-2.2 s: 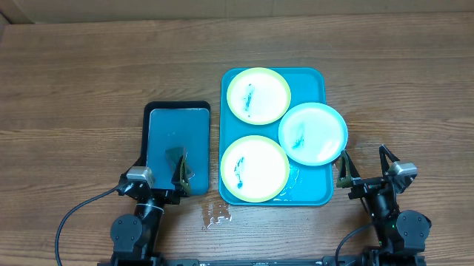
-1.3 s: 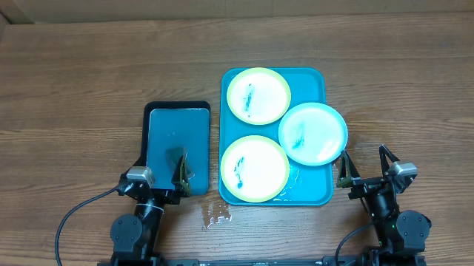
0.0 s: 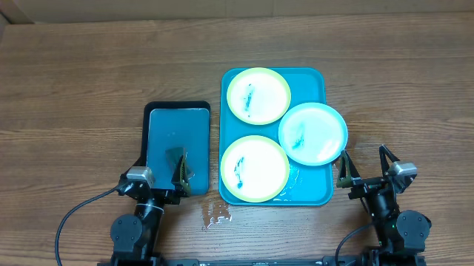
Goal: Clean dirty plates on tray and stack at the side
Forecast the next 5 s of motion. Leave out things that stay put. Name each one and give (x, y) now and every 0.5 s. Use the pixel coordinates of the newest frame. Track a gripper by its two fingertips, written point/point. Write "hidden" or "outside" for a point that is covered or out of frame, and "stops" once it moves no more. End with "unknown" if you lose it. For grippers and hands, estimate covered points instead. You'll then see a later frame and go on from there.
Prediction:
dark green sponge: (179, 163) (179, 163) (179, 163) (179, 164) (180, 165) (180, 166) (181, 166) (181, 164) (192, 162) (220, 161) (249, 161)
robot's left gripper: (146, 156)/(182, 157) (146, 156)/(182, 157) (156, 150)/(187, 156) (151, 139)/(190, 142) (163, 144)/(199, 137) (163, 161)/(197, 154) (167, 162)/(179, 156) (180, 165)/(180, 165) (178, 147)/(178, 147) (215, 142)/(215, 142) (248, 153)/(248, 153)
robot's right gripper: (343, 151)/(379, 147) (342, 151)/(378, 146) (329, 161)/(356, 149) (350, 138)/(387, 131) (335, 122)/(365, 127) (294, 166)/(327, 170) (285, 170)/(313, 173) (292, 167)/(310, 170) (281, 167)/(294, 169) (284, 165)/(284, 165) (284, 165)/(285, 165)

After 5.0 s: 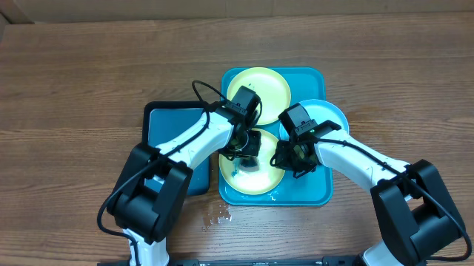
yellow plate: (253, 162) (253, 161) (253, 160) (250, 158) (250, 157) (251, 157) (250, 157) (250, 157) (253, 160) (256, 162) (227, 148)
dark green sponge: (249, 161) (241, 159) (251, 162) (231, 162) (243, 165) (261, 168) (230, 167) (228, 157) (208, 161) (187, 165) (183, 166)
robot's left gripper: (248, 153)/(248, 153) (226, 152)/(226, 152) (255, 158)/(255, 158) (223, 161)/(223, 161) (237, 148)/(237, 148) (267, 167)/(267, 167) (222, 168)/(222, 168) (224, 150)/(224, 150) (173, 147)/(173, 147) (165, 165)/(199, 157) (108, 138)/(148, 117)
robot's right gripper: (284, 165)/(285, 165) (285, 165)/(285, 165) (286, 165)/(286, 165) (285, 165)/(285, 165) (283, 165)/(284, 165) (285, 165)/(285, 165) (283, 165)/(283, 165) (283, 165)/(283, 165) (284, 165)/(284, 165) (288, 168)/(288, 168) (268, 130)/(268, 130)

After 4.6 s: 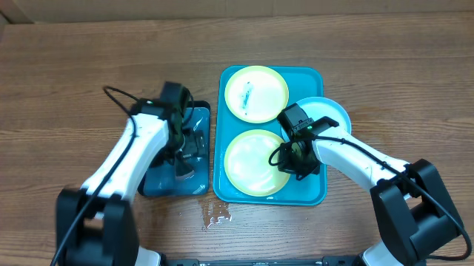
yellow plate: (257, 163) (220, 145) (182, 127) (182, 124) (179, 124) (177, 124) (178, 122) (205, 110) (314, 74) (353, 99) (376, 138)
robot's left gripper: (162, 159)/(198, 150) (99, 142)/(140, 119) (93, 154)/(135, 130) (95, 153)/(137, 129) (75, 162)/(118, 132) (69, 165)/(112, 133) stops
robot's right gripper: (293, 170)/(293, 170) (252, 125)/(252, 125) (221, 119)/(221, 119) (213, 129)/(213, 129) (215, 128)/(215, 128) (214, 127)/(214, 127) (214, 127)/(214, 127) (231, 118)/(231, 118) (341, 87)/(341, 87) (433, 151)/(433, 151) (389, 161)/(397, 171)

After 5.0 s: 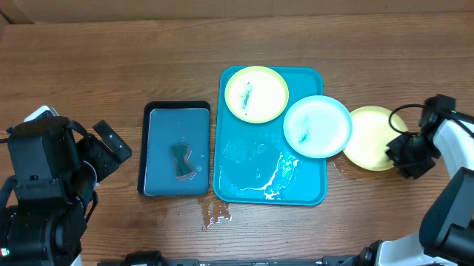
light blue plate: (318, 126) (318, 126) (305, 135) (283, 149) (270, 157) (270, 157) (270, 157) (270, 157) (270, 157) (269, 156) (267, 155)
dark green sponge: (182, 161) (182, 161) (182, 161) (182, 161) (182, 161) (182, 161) (181, 163) (179, 160) (179, 151) (210, 142) (258, 144)
robot's left gripper: (70, 164)/(112, 132) (70, 164)/(112, 132) (70, 164)/(112, 132) (70, 164)/(112, 132) (95, 160)/(132, 134) (154, 163)/(178, 155) (176, 170)/(185, 167) (177, 160)/(177, 160) (171, 145)/(172, 145) (200, 136)/(200, 136) (278, 149)/(278, 149)
robot's right gripper: (389, 161)/(397, 171) (357, 123)/(372, 134) (346, 136)/(346, 136) (328, 136)/(328, 136) (304, 154)/(309, 156) (310, 135)/(319, 137) (312, 146)/(321, 148) (325, 148)/(334, 152) (300, 150)/(310, 152) (298, 157)/(298, 157) (298, 158)/(298, 158)

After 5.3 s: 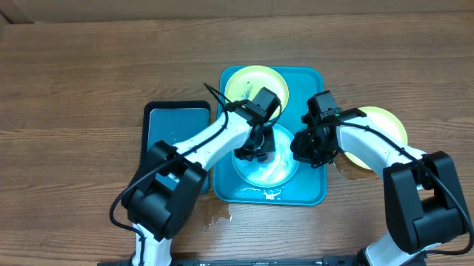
light blue plate: (266, 155) (265, 155) (265, 155) (265, 155) (265, 155) (266, 154) (265, 154) (264, 153) (264, 153) (264, 153) (232, 125)
dark green sponge: (262, 154) (262, 160) (263, 165) (266, 164) (273, 154) (278, 149) (254, 149) (218, 131) (188, 125) (177, 171) (177, 167)
robot's left gripper: (259, 153)/(259, 153) (242, 146)/(242, 146) (282, 164)/(283, 164) (238, 165)/(238, 165) (250, 139)/(250, 139) (280, 154)/(280, 154) (244, 168)/(244, 168) (224, 141)/(224, 141) (165, 121)/(166, 121) (162, 170)/(186, 164) (124, 129)/(164, 109)
robot's right gripper: (297, 159)/(297, 159) (296, 159)/(296, 159) (296, 159)/(296, 159) (296, 159)/(296, 159) (295, 161)/(295, 161) (297, 162)/(297, 162) (297, 162)/(297, 162) (295, 161)/(296, 161) (296, 161)/(296, 161) (296, 161)/(296, 161) (276, 123)/(277, 123)

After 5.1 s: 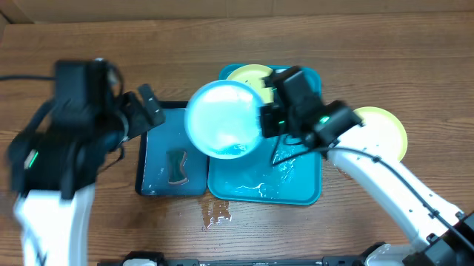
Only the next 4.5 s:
light blue plate: (225, 119) (180, 127) (171, 129) (173, 129) (174, 129) (174, 130) (181, 126) (242, 103) (397, 101) (379, 132)
robot's left gripper: (114, 125)/(156, 103) (86, 150)/(133, 129) stops
robot's right gripper: (263, 116)/(263, 116) (215, 123)/(215, 123) (211, 128)/(212, 128) (214, 131)/(214, 131) (217, 132)/(217, 132) (217, 132)/(217, 132) (222, 123)/(222, 123) (267, 101)/(267, 101) (425, 132)/(425, 132) (396, 147)/(404, 159)

